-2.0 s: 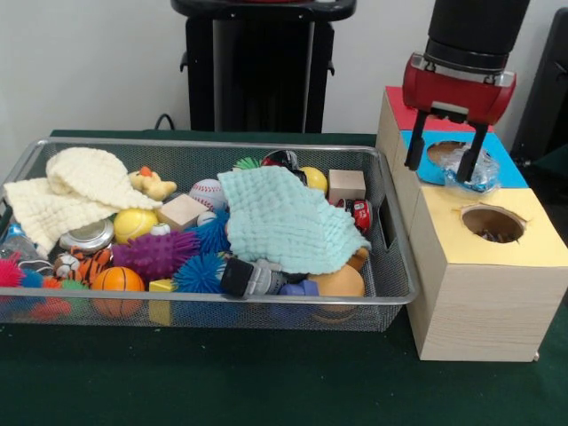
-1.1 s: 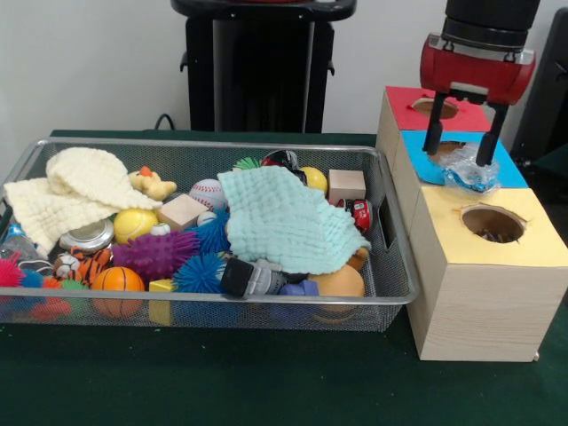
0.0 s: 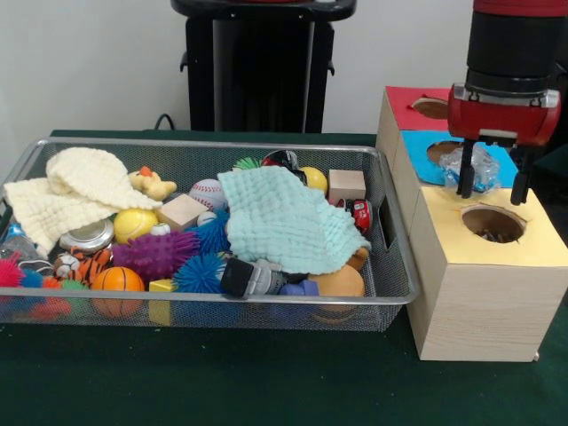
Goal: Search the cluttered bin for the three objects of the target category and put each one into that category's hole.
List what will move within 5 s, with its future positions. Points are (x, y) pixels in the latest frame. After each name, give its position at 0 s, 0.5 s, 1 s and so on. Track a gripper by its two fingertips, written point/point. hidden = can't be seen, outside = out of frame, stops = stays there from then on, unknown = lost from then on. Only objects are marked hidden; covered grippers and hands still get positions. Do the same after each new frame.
crumpled clear and blue plastic: (470, 170) (470, 169) (470, 168) (471, 166) (473, 164) (475, 162) (472, 155) hidden hidden hidden hidden
gripper: (500, 204)/(461, 200) (499, 209)/(461, 204) (499, 207)/(461, 204) (491, 200)/(453, 198) (496, 196)/(459, 194) (498, 195)/(461, 193) (490, 188)/(454, 186) (465, 182)/(429, 180) (463, 178)/(428, 176) (420, 155)/(384, 152) (334, 148)/(298, 143)

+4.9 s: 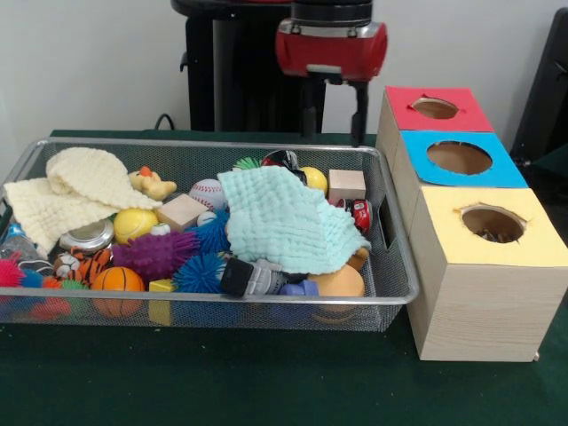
gripper: (344, 145)/(308, 141) (326, 169)/(292, 164) (320, 168)/(288, 165) (310, 129)/(281, 127) (342, 112)/(313, 113) (337, 103)/(308, 104) (333, 95)/(304, 96) (335, 113)/(303, 114) (346, 132)/(314, 134) (403, 143)/(372, 146) (438, 141)/(408, 145)

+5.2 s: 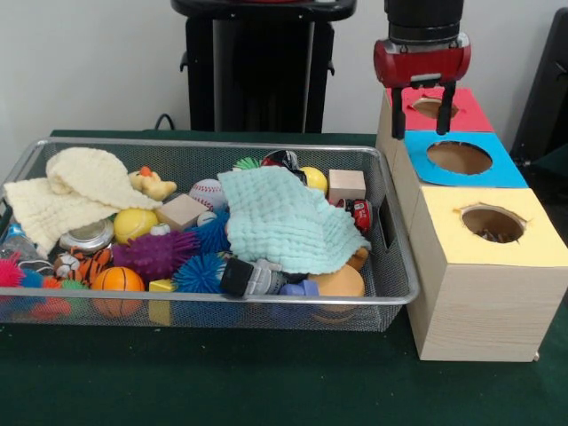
gripper: (430, 136)/(399, 140) (409, 118)/(375, 119) (328, 117)/(292, 116) (278, 115)/(242, 113) (285, 116)/(248, 116) (287, 141)/(253, 142) (292, 158)/(260, 160) (293, 162)/(262, 164) (295, 187)/(264, 189) (291, 212)/(261, 214) (287, 210)/(257, 213)

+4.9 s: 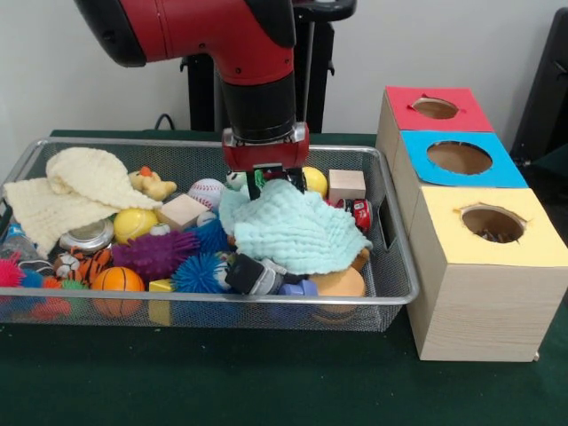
mint green cloth: (292, 229) (281, 229) (279, 229) (306, 234) (340, 241) (329, 239) (320, 235) (321, 235) (326, 241) stops
gripper: (287, 210)/(257, 213) (257, 197)/(223, 199) (249, 203)/(214, 205) (356, 242)/(323, 249) (400, 250)/(367, 256) (354, 242)/(321, 246) (334, 231)/(301, 233) (319, 206)/(285, 206) (283, 200)/(249, 199) (273, 205)/(240, 204) (264, 212)/(232, 210)

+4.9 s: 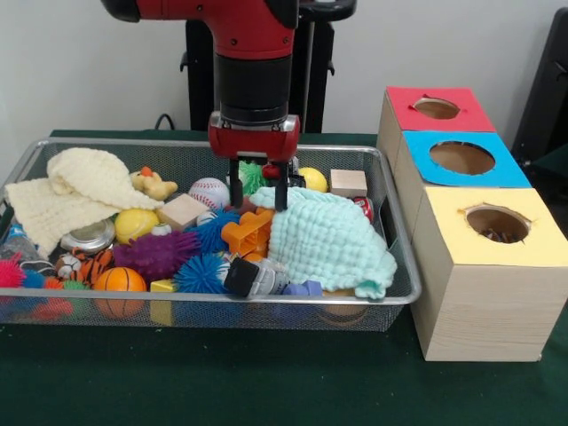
gripper: (268, 211)/(236, 209) (243, 213)/(212, 211) (213, 210)/(181, 208) (217, 208)/(185, 206) (223, 188)/(193, 187) (200, 169)/(172, 168) (177, 163)/(149, 162) (185, 169)/(157, 169) (200, 178)/(174, 179) (203, 181)/(177, 182) (199, 181)/(172, 182)

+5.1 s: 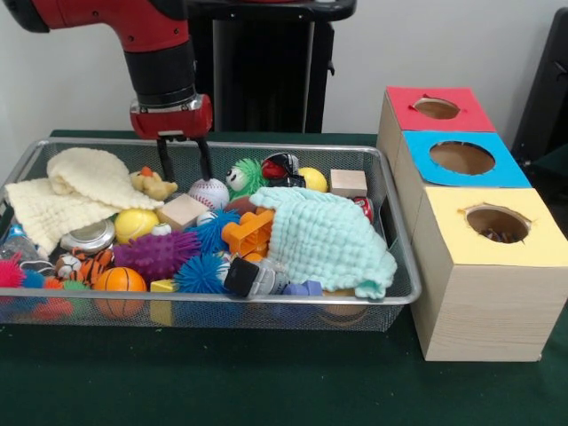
yellow plush duck: (153, 185) (153, 185) (153, 185) (153, 185) (155, 186) (152, 186) (148, 185) (154, 185) (165, 184) (182, 171) (199, 145)
gripper: (199, 181)/(171, 182) (181, 177)/(154, 179) (161, 177)/(133, 179) (168, 186)/(142, 189) (176, 200)/(149, 203) (168, 200)/(142, 203) (157, 198)/(131, 201) (146, 199)/(143, 200) (162, 201)/(162, 201) (183, 173)/(183, 173) (196, 155)/(196, 155)

